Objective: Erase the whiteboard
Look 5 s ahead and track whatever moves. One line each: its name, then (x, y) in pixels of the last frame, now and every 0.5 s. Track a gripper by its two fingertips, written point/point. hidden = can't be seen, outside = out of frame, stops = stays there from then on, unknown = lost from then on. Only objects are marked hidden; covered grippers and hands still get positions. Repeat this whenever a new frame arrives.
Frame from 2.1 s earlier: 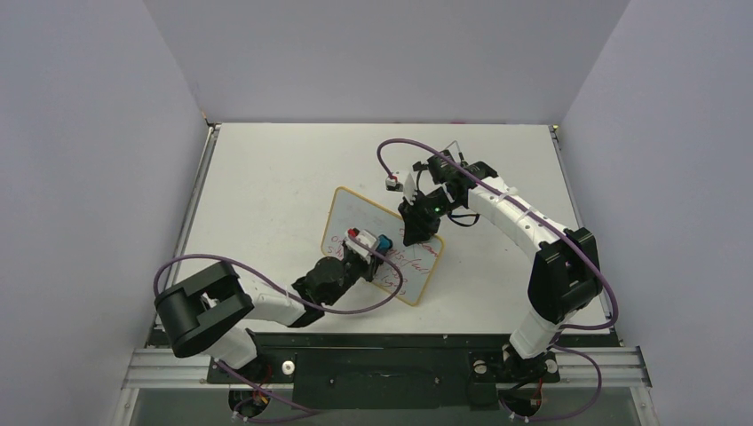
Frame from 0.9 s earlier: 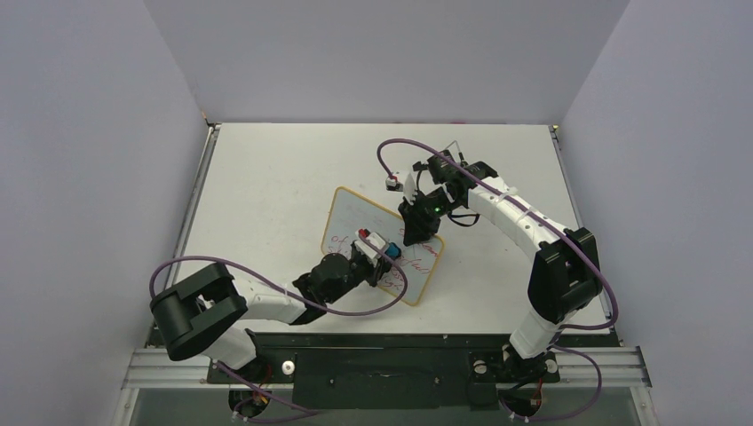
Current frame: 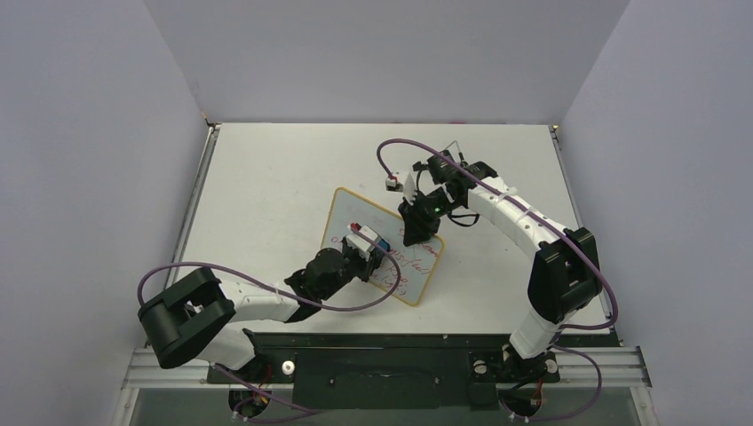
blue eraser: (380, 248) (385, 241) (373, 253) (379, 252) (375, 255) (375, 265) (376, 258) (385, 261) (375, 249) (371, 258) (379, 272)
robot's left gripper: (378, 246)/(383, 250) (383, 237)/(388, 240) (365, 252)/(370, 255) (375, 250)/(380, 254) (375, 250)/(380, 253) (373, 262)/(378, 266) (374, 255)/(380, 259) (382, 255)/(388, 259) (376, 252)/(382, 255) (373, 260)/(378, 264) (375, 266)/(381, 270)

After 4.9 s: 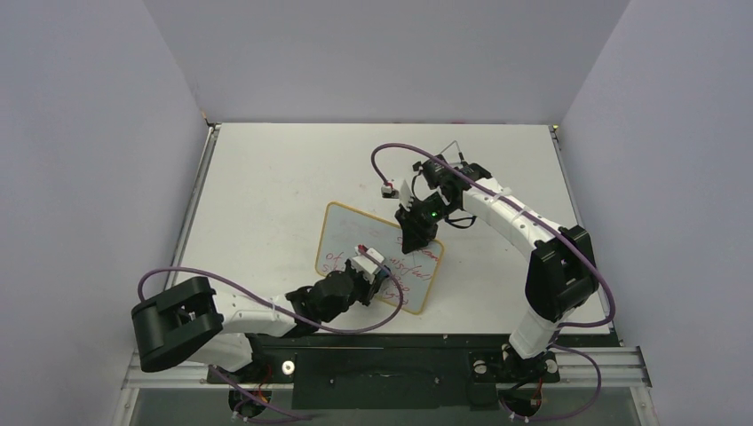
yellow-framed whiteboard: (378, 258) (379, 258) (380, 257) (379, 257) (382, 255) (387, 250) (389, 237) (386, 237) (387, 231) stops
blue eraser: (381, 274) (366, 258) (373, 251) (384, 260) (380, 264) (364, 255) (364, 256) (387, 254) (392, 246) (393, 240) (394, 240)
robot's left gripper: (378, 269)/(383, 274) (364, 254)/(370, 258) (382, 259)/(387, 264) (380, 250)/(385, 254) (385, 257)/(390, 261) (360, 245)/(366, 249) (364, 254)/(369, 258) (386, 250)/(391, 255) (389, 241)/(395, 245) (392, 236)/(398, 240) (394, 236)/(400, 240)
robot's right gripper: (404, 250)/(405, 247) (404, 250)/(405, 247) (405, 250)/(406, 246) (405, 250)/(406, 246) (404, 251)/(405, 247) (404, 251)/(405, 248) (411, 236)/(412, 234) stops

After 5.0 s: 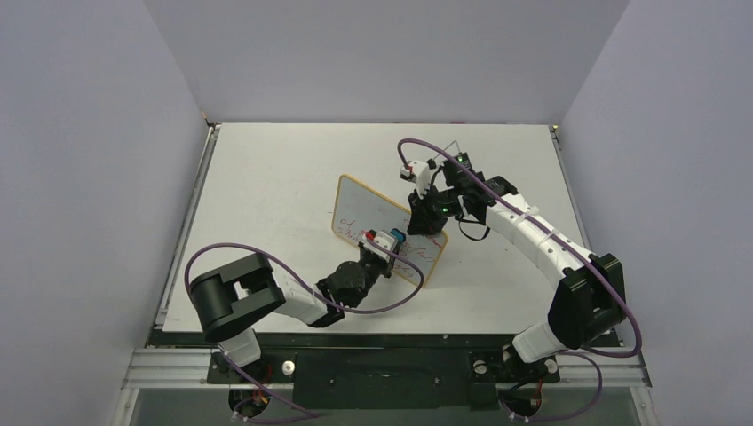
yellow-framed whiteboard: (388, 231) (388, 231) (387, 231) (387, 232) (385, 236) (384, 238) (384, 240) (384, 242) (384, 243) (385, 252) (387, 257)
blue eraser: (394, 240) (393, 245) (392, 250) (388, 248) (368, 230) (341, 237) (314, 245) (297, 253) (298, 260) stops
robot's left gripper: (394, 236)/(400, 240) (395, 228)/(401, 232) (394, 241)/(399, 245) (393, 246)/(398, 250) (372, 226)/(377, 230) (315, 253)/(321, 253) (295, 263)/(308, 260) (297, 246)/(313, 243) (293, 252)/(312, 248) (332, 213)/(348, 227) (356, 218)/(359, 241)
robot's right gripper: (408, 231)/(409, 229) (408, 231)/(409, 230) (408, 231)/(409, 230) (408, 231)/(409, 230) (405, 235)/(406, 233) (405, 236)/(406, 234) (407, 238)/(408, 236) (406, 238)/(407, 237) (406, 239)/(407, 237) (409, 246)/(409, 244) (410, 248)/(410, 246)

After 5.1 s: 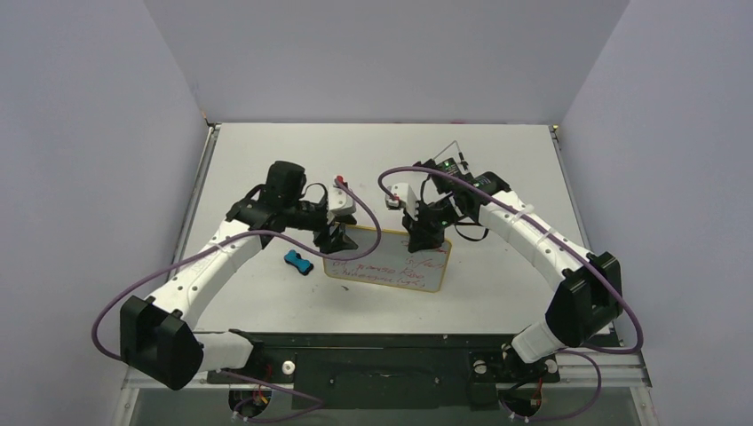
yellow-framed whiteboard: (387, 258) (386, 259) (381, 250) (382, 237) (376, 223) (374, 223) (374, 227) (375, 231) (379, 231) (385, 231) (392, 236)
robot's left gripper: (356, 224)/(358, 246) (362, 233)/(362, 241) (360, 235)/(361, 238) (357, 226)/(358, 229) (352, 212)/(353, 215) (350, 214)/(350, 216) (348, 216)/(348, 218) (345, 221)/(346, 223) (347, 221)/(347, 223) (341, 202)/(344, 213) (274, 161)/(291, 171)
robot's right gripper: (411, 248)/(411, 246) (412, 249)/(412, 247) (426, 251)/(427, 230) (445, 261)/(443, 238) (438, 244)/(437, 224) (441, 235)/(441, 206) (424, 233)/(424, 210) (426, 253)/(419, 238) (420, 243)/(418, 239) (423, 235)/(422, 232) (430, 230)/(430, 228)

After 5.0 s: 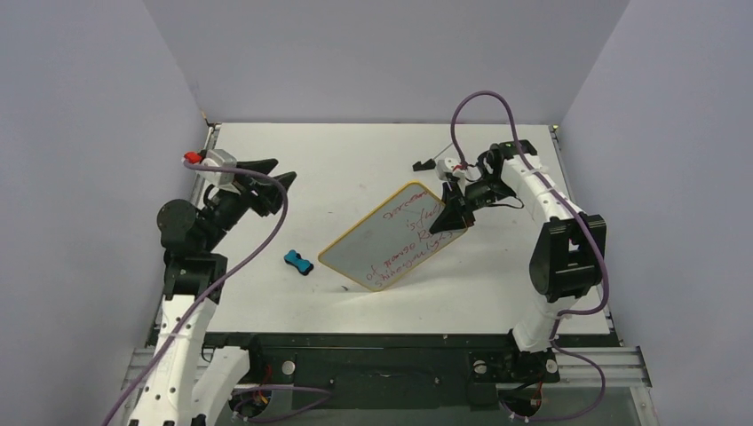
yellow-framed whiteboard: (392, 237) (397, 230) (394, 206) stops
robot's left gripper: (277, 160)/(294, 171) (267, 230)/(284, 225) (265, 252)/(280, 241) (274, 274)/(291, 261) (280, 273)/(294, 261) (293, 265)/(303, 256) stops
robot's right gripper: (430, 230)/(429, 228) (432, 227)/(432, 225) (424, 209)/(425, 207) stops

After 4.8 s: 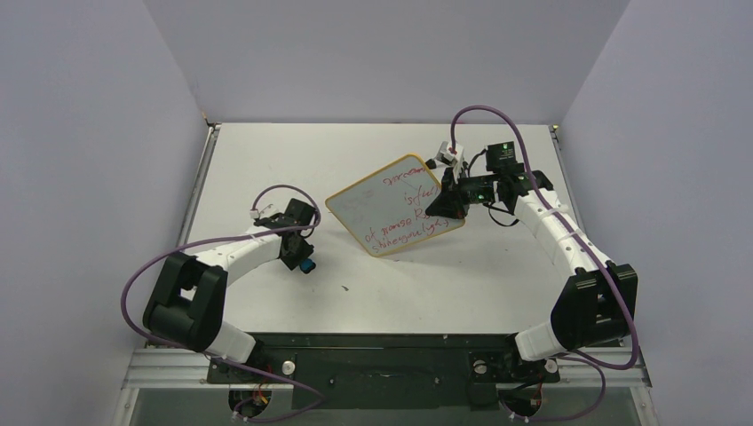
yellow-framed whiteboard: (395, 206) (395, 206) (395, 206) (392, 206) (384, 206) (382, 205) (382, 204) (380, 204) (375, 204) stops
blue eraser: (301, 261) (314, 252) (331, 243) (360, 238) (378, 221) (375, 185) (376, 184) (372, 187) (367, 193) (374, 200) (362, 200)
robot's left gripper: (297, 263)/(303, 258) (301, 264)/(308, 260) (328, 241)/(332, 241) (362, 239)/(366, 240) (376, 222)/(380, 222) (373, 184)/(378, 183) (380, 183)/(386, 181) (376, 189)/(382, 189) (363, 193)/(369, 194) (368, 199)/(375, 201) (361, 204)/(368, 206)
robot's right gripper: (427, 211)/(428, 209) (427, 211)/(428, 210) (428, 212)/(428, 210) (424, 218)/(425, 216) (416, 219)/(417, 217) (414, 217)/(415, 216) (414, 217)/(415, 216) (411, 219)/(412, 217) (404, 219)/(405, 218) stops

